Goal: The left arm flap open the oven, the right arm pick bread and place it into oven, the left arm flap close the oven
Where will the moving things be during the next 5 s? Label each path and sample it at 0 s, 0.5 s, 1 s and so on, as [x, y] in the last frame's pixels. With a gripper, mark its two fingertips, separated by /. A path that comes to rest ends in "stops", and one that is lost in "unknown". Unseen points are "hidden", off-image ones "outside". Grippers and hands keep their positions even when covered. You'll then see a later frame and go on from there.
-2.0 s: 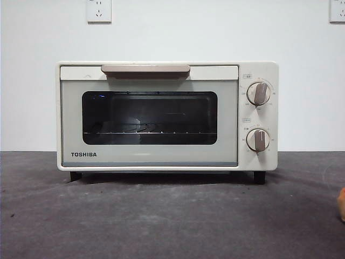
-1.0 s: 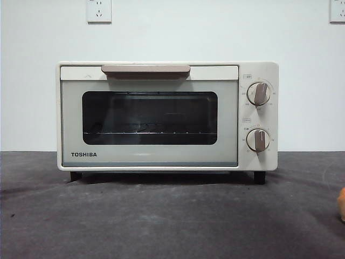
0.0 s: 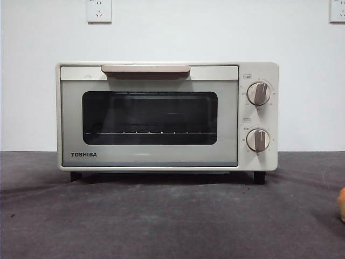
golden bread roll: [342, 205] [342, 205] [342, 205] [342, 205] [342, 205] [342, 205] [342, 205] [342, 205] [339, 171] [335, 87] hidden
right gripper: outside outside outside outside outside outside [344, 188]/[344, 188] [344, 202]/[344, 202] [344, 170]/[344, 170] [344, 90]/[344, 92] outside

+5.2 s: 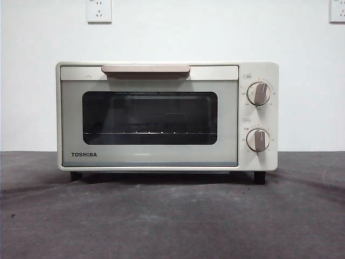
golden bread roll: hidden hidden hidden hidden hidden hidden hidden hidden hidden [284, 5] [186, 76]
oven door with glass window: [149, 115] [149, 115] [149, 115] [149, 115] [149, 115] [147, 119] [144, 130] [142, 148] [141, 182] stops
left gripper: outside [108, 11]/[113, 6] [130, 44]/[135, 39] [139, 64]/[144, 60] [136, 69]/[141, 66] [132, 86]/[137, 82] [128, 120]/[133, 116] [121, 143]/[127, 138] [125, 146]/[132, 141] outside outside

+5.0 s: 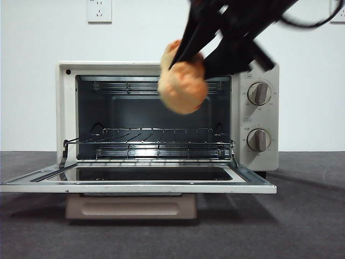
golden bread roll: [182, 79] [172, 104] [177, 109] [183, 111] [183, 122] stops
left gripper: outside outside outside outside outside outside outside [33, 34]/[39, 30] [17, 96]/[22, 92] outside outside
right gripper: [169, 69]/[193, 80] [164, 93]/[183, 105] [170, 100]/[187, 110] [171, 102]/[193, 113] [162, 100]/[201, 118] [193, 55]/[218, 73] [229, 0]/[238, 20] outside outside outside outside

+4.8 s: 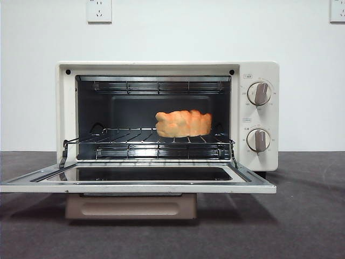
oven door with glass window: [141, 183] [141, 183] [141, 178] [144, 128] [150, 115] stops
left gripper: outside [1, 216]/[6, 211] [7, 209]/[13, 203] [42, 140]/[45, 137] [66, 73]/[67, 70] [60, 31]/[61, 29] outside outside outside outside outside

